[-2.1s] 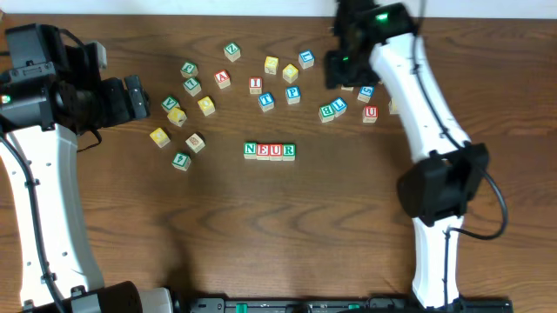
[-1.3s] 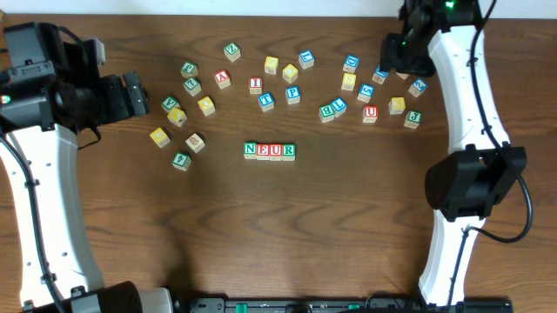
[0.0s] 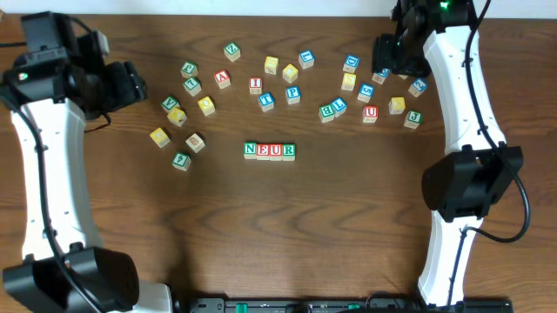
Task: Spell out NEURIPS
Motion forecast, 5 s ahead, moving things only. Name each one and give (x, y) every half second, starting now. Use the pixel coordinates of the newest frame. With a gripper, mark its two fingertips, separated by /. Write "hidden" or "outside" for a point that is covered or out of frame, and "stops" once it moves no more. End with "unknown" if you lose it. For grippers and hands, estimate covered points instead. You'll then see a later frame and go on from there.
robot's left gripper: (115, 96)/(146, 85) (146, 84)/(174, 74) (159, 81)/(187, 71) (161, 81)/(189, 71) (159, 81)/(188, 71) (159, 81)/(187, 71) (156, 81)/(185, 71) (134, 86)/(164, 76) (84, 114)/(115, 99) (83, 120)/(115, 106) (83, 120)/(115, 106)
robot's right gripper: (373, 66)/(401, 70) (362, 62)/(389, 66) (361, 62)/(389, 67) (363, 69)/(390, 74) (362, 68)/(390, 72) (363, 62)/(390, 66) (362, 59)/(389, 63) (274, 55)/(300, 53) (241, 76)/(265, 70) (238, 82)/(260, 76) (240, 82)/(261, 77)

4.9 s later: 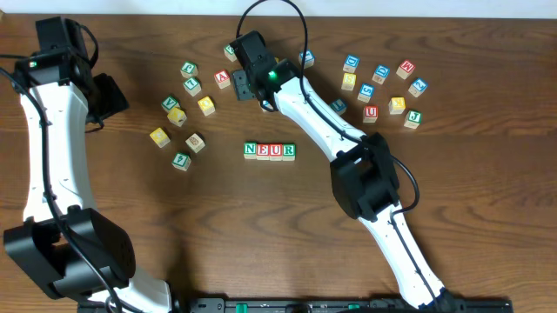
red letter I block: hidden hidden hidden hidden hidden hidden hidden hidden (318, 106) (326, 143) (318, 149)
robot's right gripper: (240, 83)/(262, 78) (240, 84)/(261, 80) (244, 84)/(262, 81) (248, 87)/(260, 85) (249, 86)/(258, 84) (251, 86)/(259, 85) (259, 74)/(267, 73) (284, 60)/(293, 59) (313, 106)/(322, 105) (321, 142)/(329, 141) (314, 148)/(321, 147)

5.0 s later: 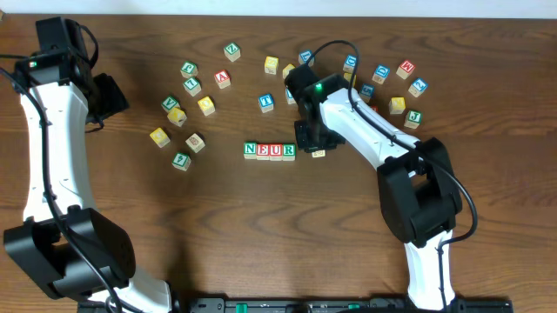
red letter I block: (318, 149) (309, 149) (307, 150) hidden (308, 153) (308, 153) (308, 153) (308, 153) (308, 153) (304, 153) (302, 151)
robot's right gripper: (314, 148)/(321, 147) (305, 149)/(312, 148) (303, 150)/(311, 149) (303, 160)/(313, 158) (306, 145)/(322, 145) (316, 153)/(332, 153) (316, 153)/(331, 154) (315, 152)/(330, 153) (313, 153)/(327, 154) (308, 150)/(322, 151) (306, 150)/(319, 150)

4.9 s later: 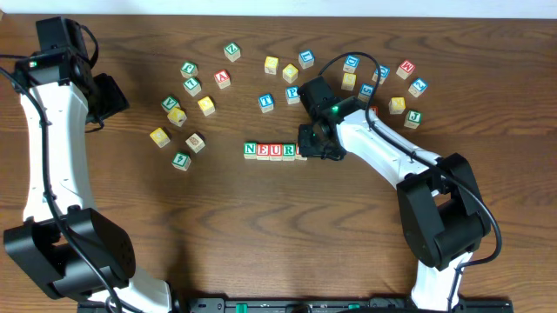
robot's right gripper: (306, 149)/(319, 150) (308, 133)/(324, 133) (306, 131)/(320, 132) (306, 136)/(318, 136) (307, 141)/(317, 141) (304, 143)/(314, 143) (309, 139)/(322, 138) (320, 152)/(329, 152) (314, 158)/(324, 158) (311, 154)/(321, 154) (308, 150)/(319, 151)

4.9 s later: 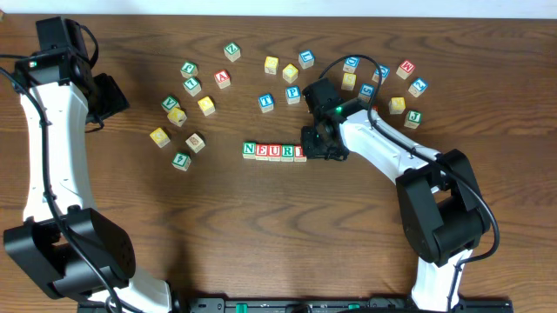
robot's right gripper: (309, 151)/(319, 151) (310, 154)/(319, 154) (318, 143)/(336, 144) (321, 129)/(343, 130) (314, 98)/(337, 98) (316, 89)/(339, 88) (317, 94)/(342, 94) (319, 96)/(344, 95) (320, 96)/(344, 96) (320, 96)/(344, 96) (314, 96)/(337, 95)

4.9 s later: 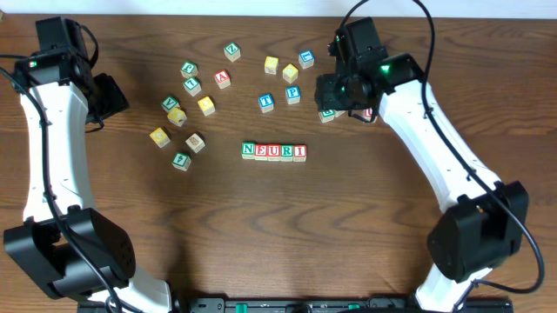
blue letter P block: (292, 95) (292, 95) (292, 95) hidden hidden hidden hidden hidden hidden hidden (324, 149)
robot's right gripper: (316, 97)/(339, 96) (305, 86)/(328, 85) (287, 82)/(308, 78) (285, 89)/(304, 86) (284, 93)/(301, 90) (280, 97)/(295, 94) (285, 96)/(293, 94) (287, 96)/(294, 94) (303, 90)/(312, 88) (319, 133)/(328, 132) (322, 150)/(331, 150)

